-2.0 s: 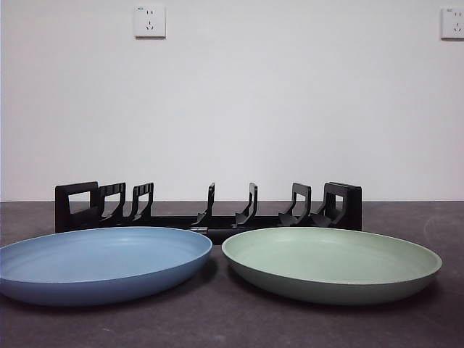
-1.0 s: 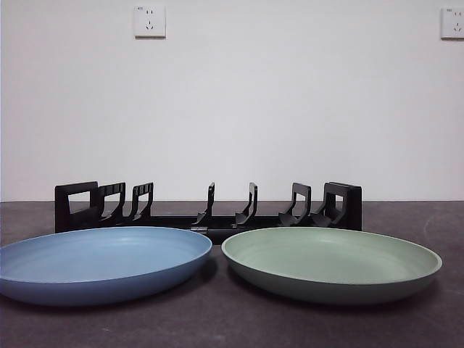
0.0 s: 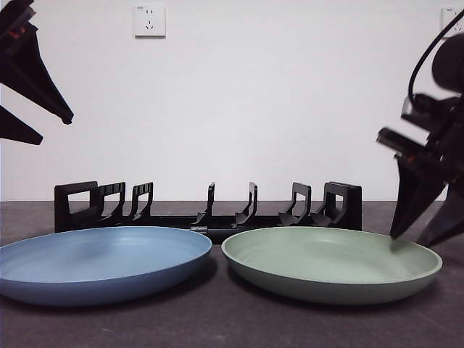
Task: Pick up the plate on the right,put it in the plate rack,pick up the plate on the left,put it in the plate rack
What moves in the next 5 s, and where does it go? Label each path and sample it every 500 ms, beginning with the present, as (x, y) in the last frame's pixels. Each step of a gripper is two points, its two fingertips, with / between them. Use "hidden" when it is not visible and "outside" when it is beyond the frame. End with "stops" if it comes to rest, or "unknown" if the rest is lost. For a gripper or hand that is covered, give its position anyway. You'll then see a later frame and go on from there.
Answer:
green plate: (331, 264) (332, 251) (338, 198) (334, 169) (318, 166) (252, 90) (164, 72) (124, 128) (125, 162) (130, 164) (130, 164)
left gripper: (70, 121)/(41, 141) (95, 100)/(72, 122) (215, 19)/(204, 33) (269, 166)/(267, 151) (289, 188)/(286, 168) (257, 64)/(248, 54) (174, 27)/(162, 25) (133, 88)/(121, 87) (130, 122)/(110, 129) (120, 0)/(96, 17) outside
right gripper: (393, 238)/(418, 245) (404, 241)/(412, 245) (412, 190)/(420, 194) (416, 157)/(424, 161) (414, 128)/(424, 158) (434, 65)/(451, 84) (446, 39)/(463, 50) (446, 43)/(463, 55) (444, 46)/(463, 58) (317, 93)/(336, 109) (229, 228)/(259, 246)

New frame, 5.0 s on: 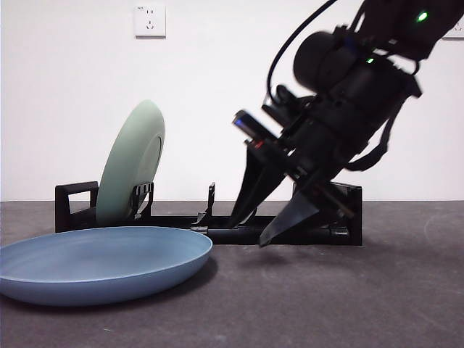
blue plate: (101, 265) (101, 264) (147, 201) (235, 137) (249, 132) (288, 110) (259, 80) (239, 112) (233, 154) (244, 171) (247, 173)
left gripper: outside outside outside (233, 120)/(226, 113) (252, 143)/(249, 127) (323, 104)/(314, 89) (285, 26)/(273, 25) (255, 57)/(244, 59) (253, 111)/(242, 113) (276, 54)/(250, 67) (114, 2)/(91, 5)
right gripper: (230, 227)/(261, 245) (199, 255)/(214, 263) (246, 200)/(256, 202) (326, 129)/(336, 132) (342, 115)/(352, 120) (369, 60)/(393, 76) (403, 21)/(436, 32) (410, 15)/(444, 24) (410, 15)/(444, 24) (421, 30)/(454, 35) outside

